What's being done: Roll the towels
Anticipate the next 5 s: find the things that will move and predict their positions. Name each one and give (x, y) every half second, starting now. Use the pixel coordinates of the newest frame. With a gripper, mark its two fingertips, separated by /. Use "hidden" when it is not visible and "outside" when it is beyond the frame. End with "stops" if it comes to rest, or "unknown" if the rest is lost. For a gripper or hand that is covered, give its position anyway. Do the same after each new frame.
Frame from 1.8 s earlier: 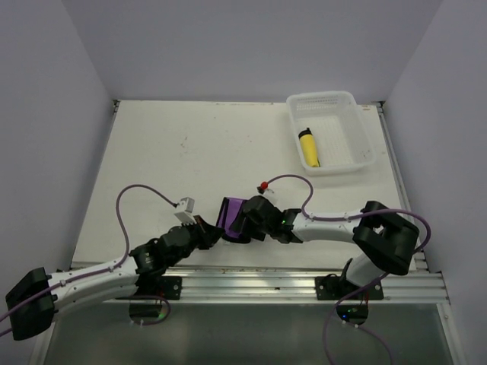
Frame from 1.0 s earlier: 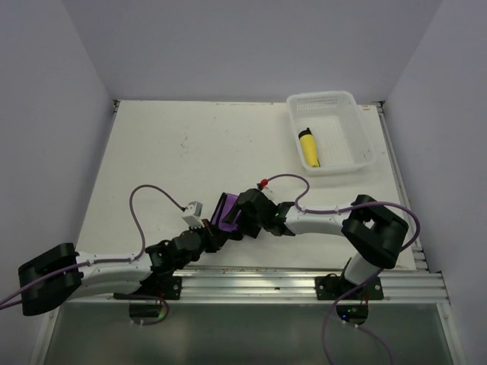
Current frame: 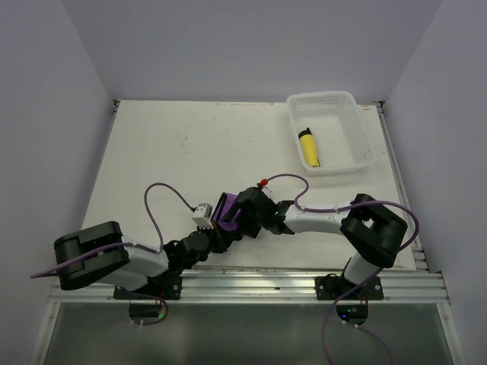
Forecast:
robot's left gripper: (237, 233)/(237, 233) (239, 232)/(239, 232) (238, 232)/(238, 232) (235, 235)/(235, 235) (233, 239)/(233, 239) (233, 239)/(233, 239) (231, 240)/(231, 240) (219, 234)/(219, 234) (223, 223)/(223, 223) (227, 225)/(227, 225) (229, 225)/(229, 225)
robot's right gripper: (222, 221)/(237, 231) (224, 219)/(239, 229) (224, 217)/(240, 228) (242, 195)/(261, 204) (248, 204)/(267, 207) (249, 210)/(265, 212) (253, 209)/(256, 210) (255, 202)/(256, 202) (256, 205)/(257, 205) (252, 205)/(254, 205) (246, 208)/(255, 206)

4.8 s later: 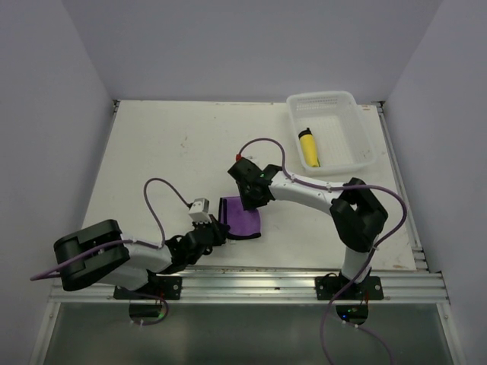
purple towel with black trim: (240, 218) (240, 218) (239, 219) (242, 219) (244, 218) (245, 218) (244, 218) (244, 217) (244, 217) (250, 218) (259, 220)
robot's left gripper: (229, 225)/(229, 225) (230, 225)/(230, 225) (230, 225)/(230, 225) (230, 224)/(230, 224) (229, 225)/(229, 225) (225, 230)/(225, 230) (225, 231)/(225, 231) (227, 226)/(227, 226) (226, 226)/(226, 226) (225, 225)/(225, 225) (216, 217)/(216, 217)
robot's right gripper: (248, 207)/(254, 206) (251, 207)/(252, 207) (250, 210)/(251, 209) (256, 208)/(256, 207) (257, 207)/(259, 206) (257, 208)/(262, 204) (257, 209)/(268, 204) (261, 215)/(274, 215) (258, 223)/(268, 225) (261, 216)/(261, 216) (278, 215)/(278, 215)

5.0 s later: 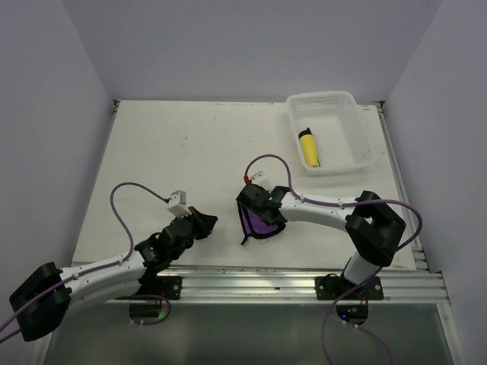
purple towel with black trim: (260, 220) (252, 218) (246, 223) (242, 230) (241, 230) stops
robot's left gripper: (216, 217)/(216, 217) (206, 214)/(206, 214) (194, 178)/(194, 178) (220, 180)/(220, 180) (241, 202)/(241, 202) (241, 218)/(241, 218) (244, 214)/(244, 214) (242, 213)/(242, 213) (240, 213)/(240, 213) stops
robot's right gripper: (278, 215)/(278, 215) (270, 219)/(270, 219) (263, 223)/(263, 223) (256, 229)/(256, 229) (254, 228)/(254, 228) (254, 229)/(254, 227) (254, 230)/(254, 223) (250, 236)/(253, 225) (254, 218)/(259, 214) (262, 214)/(270, 214) (254, 215)/(262, 217)

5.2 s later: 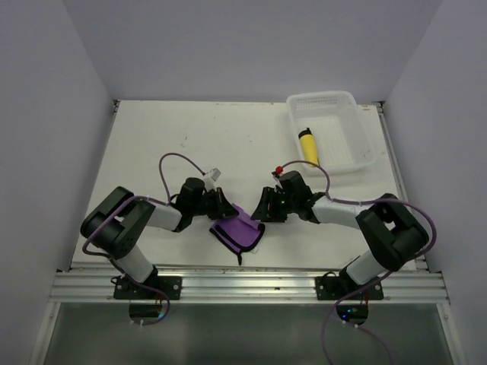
purple towel with black trim: (237, 230) (236, 230) (235, 230) (234, 231) (235, 235) (236, 242) (234, 245) (234, 248) stops
robot's left gripper: (238, 213)/(238, 213) (237, 213)/(237, 213) (237, 213)/(237, 213) (236, 213)/(236, 213) (226, 207)/(226, 207) (226, 208)/(226, 207) (229, 216)/(229, 216) (232, 225)/(233, 225) (230, 234)/(230, 234) stops
robot's right gripper: (252, 217)/(261, 219) (249, 222)/(258, 224) (247, 227)/(255, 228) (250, 229)/(252, 229) (253, 236)/(254, 235) (251, 242)/(252, 241) (245, 245)/(246, 245) (246, 248)/(247, 248) (246, 250)/(246, 249) (247, 254)/(252, 248) (257, 258)/(267, 249)

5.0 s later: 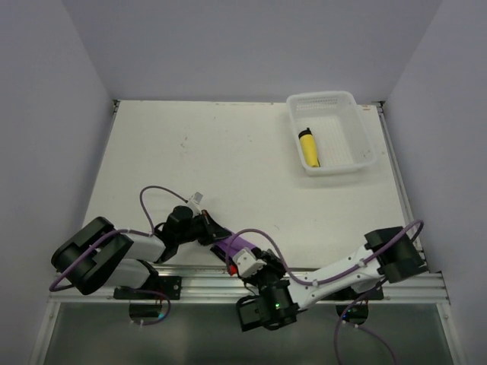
purple towel with black trim: (236, 251) (236, 251) (236, 251) (236, 251) (235, 251) (236, 253) (238, 257) (245, 254) (248, 248) (250, 248) (251, 251)
robot's left gripper: (230, 233)/(230, 233) (230, 233)/(230, 233) (230, 233)/(230, 233) (230, 233)/(230, 233) (229, 233)/(229, 233) (228, 232)/(228, 232) (223, 220)/(223, 220) (225, 215)/(225, 215) (229, 209)/(229, 209) (238, 212)/(238, 212) (247, 228)/(247, 228)
robot's right gripper: (257, 258)/(267, 249) (266, 231)/(283, 226) (251, 236)/(264, 238) (237, 239)/(245, 244) (236, 245)/(241, 248) (240, 245)/(244, 245) (241, 256)/(243, 255) (249, 249)/(251, 247) (249, 243)/(250, 242) (249, 247)/(250, 246) (249, 251)/(251, 249)

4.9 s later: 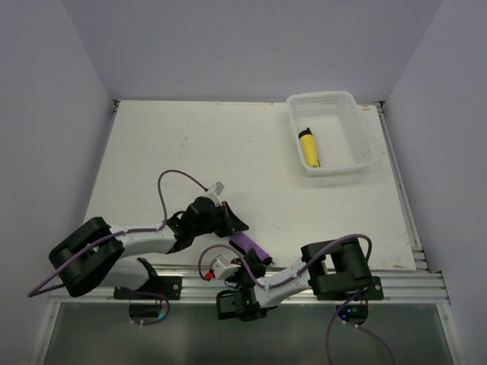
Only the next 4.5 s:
purple towel with black trim: (251, 251) (251, 254) (252, 255) (252, 255) (252, 255) (252, 255) (250, 256) (248, 257) (247, 253) (259, 225)
robot's left gripper: (248, 227)/(248, 227) (244, 239)/(244, 239) (243, 242)/(243, 242) (242, 242)/(242, 242) (243, 241)/(243, 241) (243, 241)/(243, 241) (242, 241)/(242, 241) (240, 240)/(240, 240) (229, 216)/(230, 216) (215, 207)/(217, 207)
robot's right gripper: (249, 251)/(250, 249) (249, 253)/(252, 249) (249, 255)/(261, 244) (253, 246)/(272, 235) (247, 250)/(260, 243) (246, 255)/(258, 248) (246, 261)/(255, 254) (247, 260)/(250, 257) (249, 258)/(252, 255) (262, 228)/(265, 226)

